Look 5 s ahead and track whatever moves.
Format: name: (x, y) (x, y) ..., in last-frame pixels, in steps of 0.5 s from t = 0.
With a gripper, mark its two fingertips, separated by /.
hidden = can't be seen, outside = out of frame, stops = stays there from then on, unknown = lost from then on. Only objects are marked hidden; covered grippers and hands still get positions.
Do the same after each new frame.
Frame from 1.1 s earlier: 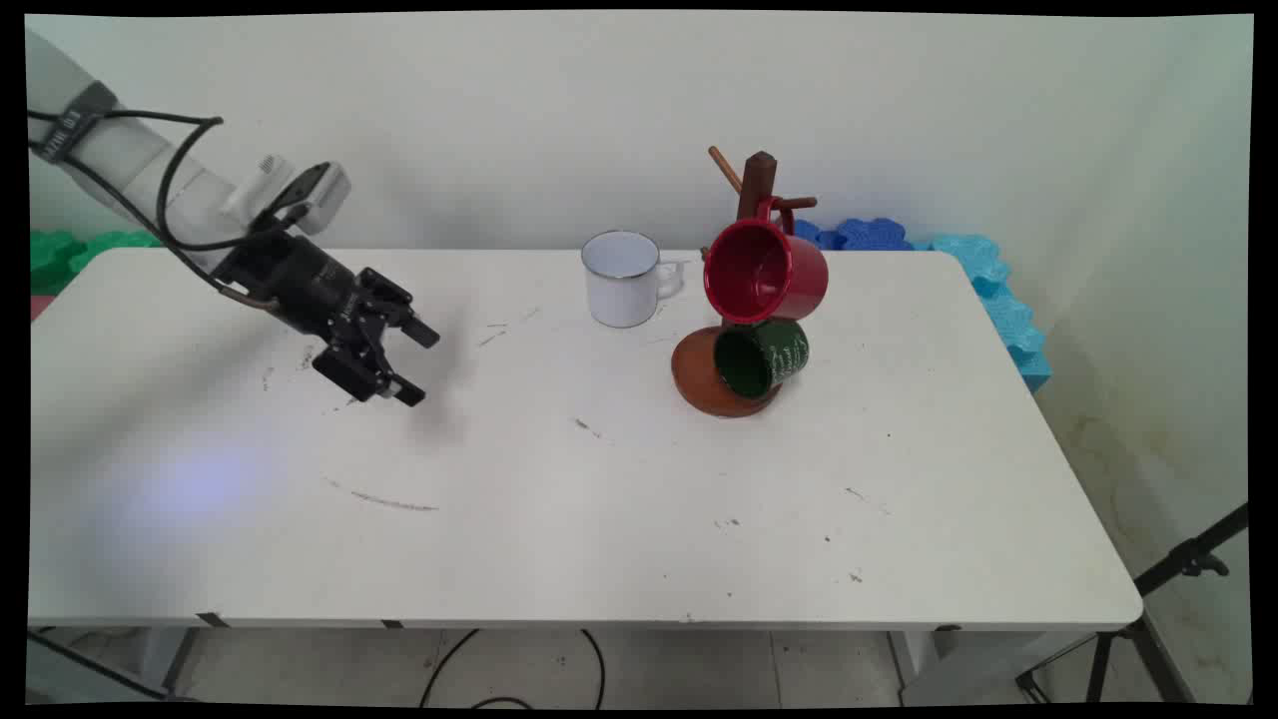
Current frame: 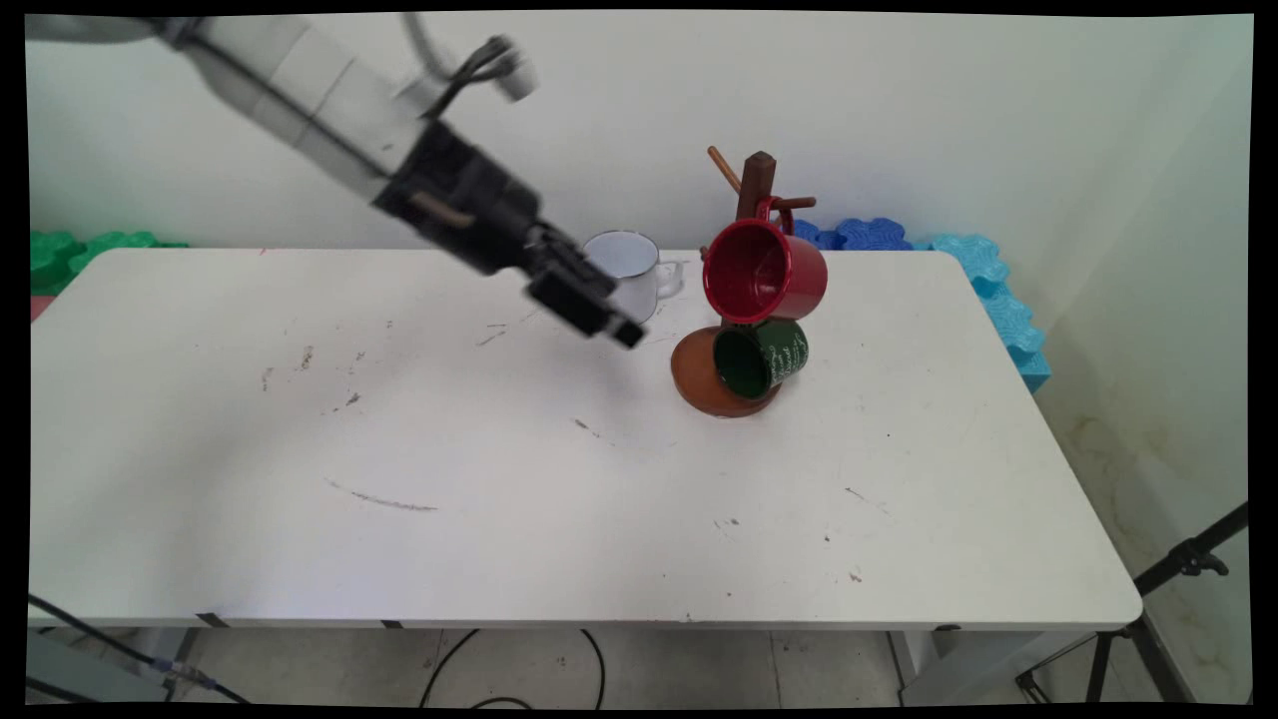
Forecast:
red mug: (765, 266) (765, 266) (765, 266) (767, 266) (769, 267) (777, 268) (794, 265) (810, 257) (764, 265) (688, 282) (621, 328)
black two-finger gripper: (637, 337)/(613, 288) (761, 305)/(718, 267) (829, 300)/(771, 266) (831, 301)/(780, 271) (833, 303)/(789, 276) (832, 304)/(806, 287) (843, 298)/(831, 288) (861, 286)/(849, 276) (802, 303)/(796, 292) (706, 335)/(708, 322) (619, 382)/(625, 368)

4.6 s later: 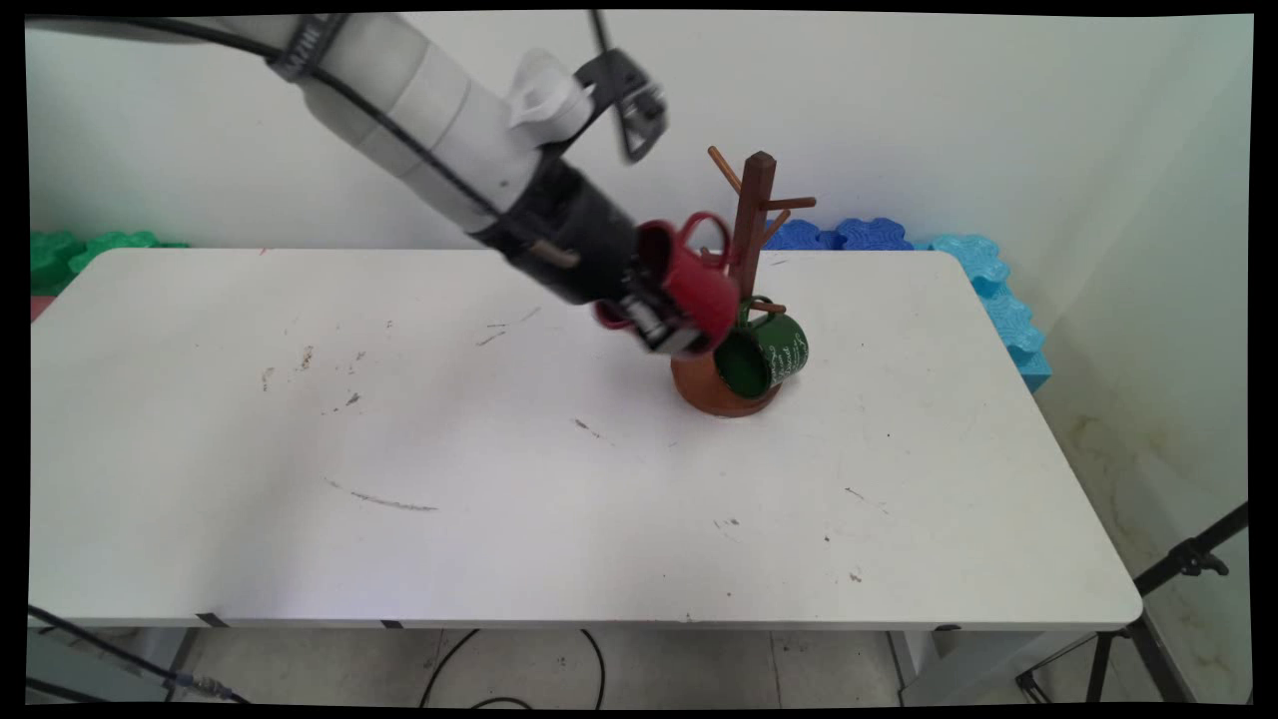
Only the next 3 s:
red mug: (673, 286) (608, 338) (567, 380) (562, 407) (563, 428) (572, 437) (577, 439)
black two-finger gripper: (687, 342)/(691, 328) (602, 393)/(609, 379) (549, 433)/(557, 419) (544, 458)/(552, 444) (544, 477)/(552, 463) (552, 485)/(560, 471) (557, 487)/(565, 473)

